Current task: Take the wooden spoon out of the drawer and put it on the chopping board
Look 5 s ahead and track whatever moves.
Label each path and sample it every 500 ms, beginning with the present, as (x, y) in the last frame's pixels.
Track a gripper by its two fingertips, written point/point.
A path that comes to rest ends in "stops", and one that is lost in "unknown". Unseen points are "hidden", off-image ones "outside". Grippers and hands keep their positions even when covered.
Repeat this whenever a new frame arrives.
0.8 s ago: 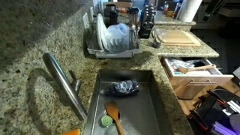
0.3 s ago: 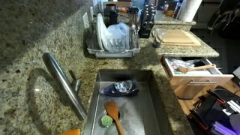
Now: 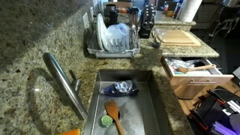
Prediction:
gripper: (222, 37)/(210, 40) (223, 48)/(209, 49) (225, 58)/(210, 58) (231, 62)/(213, 59) (233, 65)/(216, 61) (230, 68)/(217, 63) (225, 67)/(214, 61) (212, 65)/(202, 59) (213, 71)/(202, 66) stops

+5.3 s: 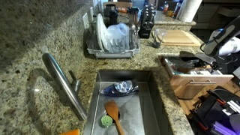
light wooden spoon: (196, 69) (196, 69) (196, 69) (205, 60) (215, 49) (225, 34) (226, 25) (220, 19) (210, 20) (199, 22) (194, 23)
gripper: (212, 72)/(202, 67) (211, 74)/(202, 69) (208, 73)/(204, 71) (211, 68)/(208, 66) (225, 48)/(222, 46) outside (238, 29)/(236, 27) (230, 23)/(229, 21) (225, 26)/(224, 25) (207, 27)/(206, 25) (199, 27)/(198, 25)

